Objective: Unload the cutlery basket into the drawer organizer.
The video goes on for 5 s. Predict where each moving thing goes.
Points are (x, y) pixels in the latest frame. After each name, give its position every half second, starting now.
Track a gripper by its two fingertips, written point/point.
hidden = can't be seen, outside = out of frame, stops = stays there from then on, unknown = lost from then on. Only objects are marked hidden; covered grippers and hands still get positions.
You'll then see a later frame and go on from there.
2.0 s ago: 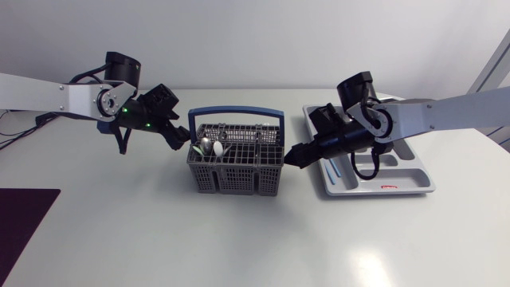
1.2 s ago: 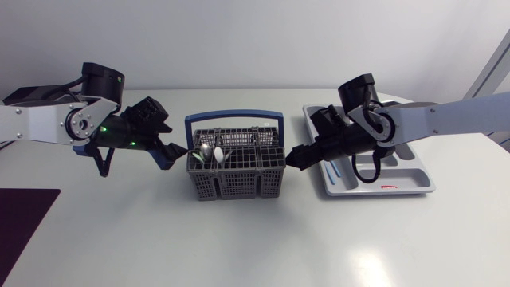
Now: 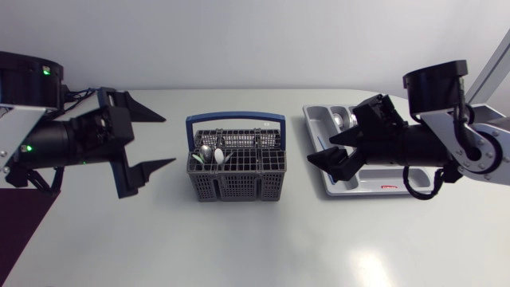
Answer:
green plastic spoon: (203, 166) (203, 166) (203, 166) (203, 166) (203, 165) (202, 165) (202, 164) (189, 154) (196, 122) (246, 131) (282, 151)
robot's left gripper: (167, 124)/(176, 168) (194, 162)/(186, 195) (195, 153)/(189, 170) (195, 156)/(190, 166) (199, 160)/(194, 168) (199, 162)/(197, 164) (193, 156)/(193, 157) (178, 143)/(178, 145) (160, 108)/(160, 110) (229, 136)/(230, 138) (262, 146)/(263, 147)
robot's right gripper: (306, 160)/(330, 142) (301, 190)/(322, 162) (300, 196)/(320, 167) (300, 197)/(320, 169) (300, 198)/(320, 169) (301, 202)/(321, 173) (300, 202)/(320, 172) (300, 204)/(321, 171) (313, 193)/(339, 155) (314, 176)/(350, 133) (287, 173)/(317, 134)

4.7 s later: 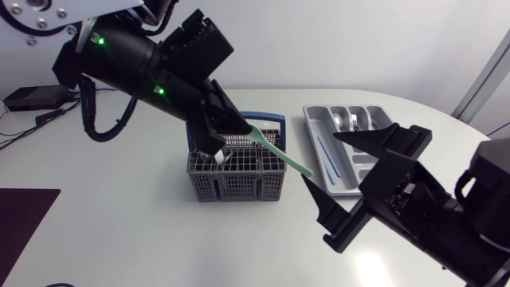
green plastic spoon: (275, 150) (287, 151) (292, 153) (292, 158) (292, 163) (290, 162) (350, 163) (380, 171) (392, 158) (394, 159) (395, 161)
robot's left gripper: (249, 139)/(249, 140) (265, 147)/(266, 148) (266, 144)/(267, 145) (269, 150)/(270, 151) (267, 155)/(268, 156) (252, 134)/(271, 149) (200, 88)/(221, 113) (218, 134)/(231, 164) (226, 153)/(238, 174) (224, 157)/(234, 172) (224, 155)/(230, 164)
robot's right gripper: (301, 178)/(335, 135) (283, 168)/(307, 136) (281, 165)/(294, 145) (282, 161)/(289, 150) (280, 159)/(284, 154) (282, 157)/(284, 154) (335, 162)/(336, 159) (364, 172)/(365, 170) (378, 160)/(379, 158) stops

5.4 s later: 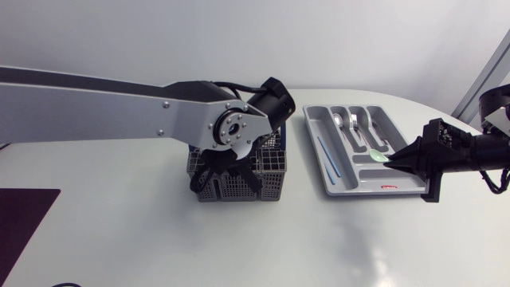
green plastic spoon: (395, 163) (399, 167) (398, 171) (387, 172) (386, 183) stops
metal spoon: hidden hidden hidden hidden (222, 119) (259, 126) (286, 129) (296, 118) (296, 122) (298, 123) (294, 131)
robot's left gripper: (227, 159)/(230, 165) (236, 157)/(238, 160) (231, 145)/(232, 147) (222, 126)/(224, 129) (215, 107)/(218, 111) (239, 100)/(243, 103) (266, 119)/(269, 120) (274, 108)/(277, 109) (278, 113)/(281, 113) (279, 113)/(282, 114) (260, 105)/(287, 110)
robot's right gripper: (383, 166)/(383, 164) (389, 168)/(389, 166) (388, 175)/(388, 173) (381, 175)/(380, 173) (388, 175)/(389, 153) (358, 146)/(374, 110) (312, 141)/(330, 108) (289, 134)/(302, 113) (285, 130)/(295, 115) (288, 126)/(290, 122) (287, 128)/(287, 128)

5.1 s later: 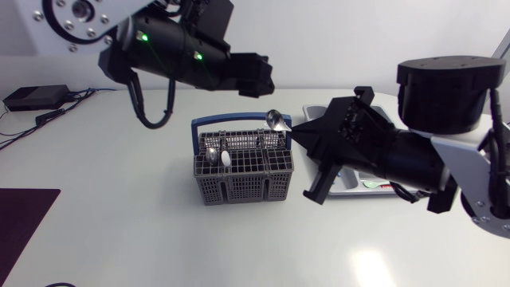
grey cutlery basket with blue handle: (244, 163) (244, 163) (244, 163) (244, 162) (242, 162) (243, 162) (244, 162) (245, 163) (241, 161) (233, 158) (233, 158)
metal spoon: (293, 133) (364, 140) (381, 153) (389, 156) (392, 157) (391, 161) (390, 166) (390, 172) (385, 185) stops
white plastic spoon: (227, 164) (227, 164) (227, 164) (228, 165) (229, 168) (227, 165) (229, 165) (230, 166) (226, 163) (214, 150) (208, 131)
metal spoon: (214, 163) (214, 163) hidden (214, 162) (213, 162) (213, 162) hidden hidden hidden (206, 156) (206, 156)
robot's left gripper: (247, 94)/(278, 99) (199, 113)/(229, 132) (205, 158)/(230, 173) (222, 160)/(240, 169) (217, 154)/(235, 163) (216, 151)/(234, 159) (223, 160)/(233, 165) (227, 162)/(230, 163) (225, 160)/(227, 161) (210, 145)/(211, 146) (205, 134)/(207, 135)
robot's right gripper: (288, 133)/(288, 133) (352, 141)/(352, 141) (374, 157)/(374, 157) (383, 158)/(383, 158) (385, 159)/(385, 159) (387, 159)/(387, 159) (388, 173)/(388, 173) (383, 176)/(383, 175) (384, 182)/(385, 166) (392, 180)/(395, 154) (376, 181)/(382, 142)

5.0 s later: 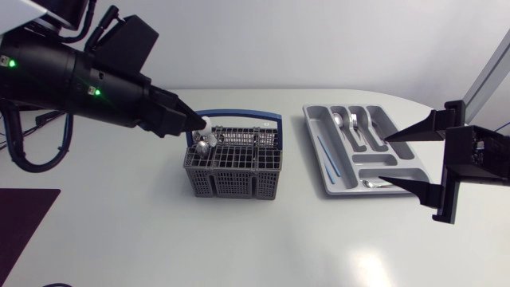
white plastic spoon: (208, 131) (233, 161) (259, 192) (263, 192) (274, 191) (321, 178) (373, 158) (396, 154) (405, 156) (409, 155) (396, 161)
robot's left gripper: (205, 134)/(207, 135) (232, 165)/(233, 167) (244, 198)/(244, 198) (249, 199)/(249, 199) (248, 169)/(242, 191) (189, 107)/(203, 134) (182, 145)/(204, 158) (190, 147)/(209, 158) (201, 151)/(214, 158) (210, 156)/(213, 157) (205, 147)/(207, 148)
robot's right gripper: (376, 181)/(382, 142) (325, 199)/(328, 150) (283, 216)/(282, 168) (266, 211)/(265, 189) (265, 204)/(264, 202) (328, 182)/(328, 182) (375, 161)/(376, 161) (392, 160)/(392, 159) (403, 161)/(403, 160) (408, 159)/(408, 159) (395, 167)/(395, 167)

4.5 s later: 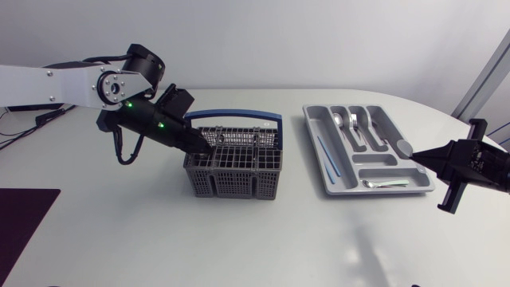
white plastic spoon: (409, 155) (396, 161) (387, 169) (380, 180) (382, 181) hidden hidden hidden hidden hidden hidden
metal spoon: hidden (202, 149) (199, 147) (195, 141) (186, 133) (195, 143) (216, 165) (237, 187) (245, 190) (244, 190) (324, 176)
robot's left gripper: (210, 156)/(213, 157) (205, 147)/(207, 148) (193, 138)/(194, 138) (188, 134)/(188, 134) (176, 128)/(176, 127) (175, 124)/(175, 123) (210, 148)/(210, 149) (215, 196)/(214, 198) (222, 200)/(221, 201) (226, 185)/(221, 195) (205, 120)/(206, 137)
robot's right gripper: (408, 159)/(408, 159) (395, 167)/(395, 167) (390, 164)/(390, 164) (384, 179)/(384, 179) (390, 185)/(390, 165) (364, 169)/(373, 134) (292, 181)/(298, 139) (259, 199)/(259, 165) (242, 201)/(241, 187) (241, 195)/(241, 194) (315, 174)/(315, 174)

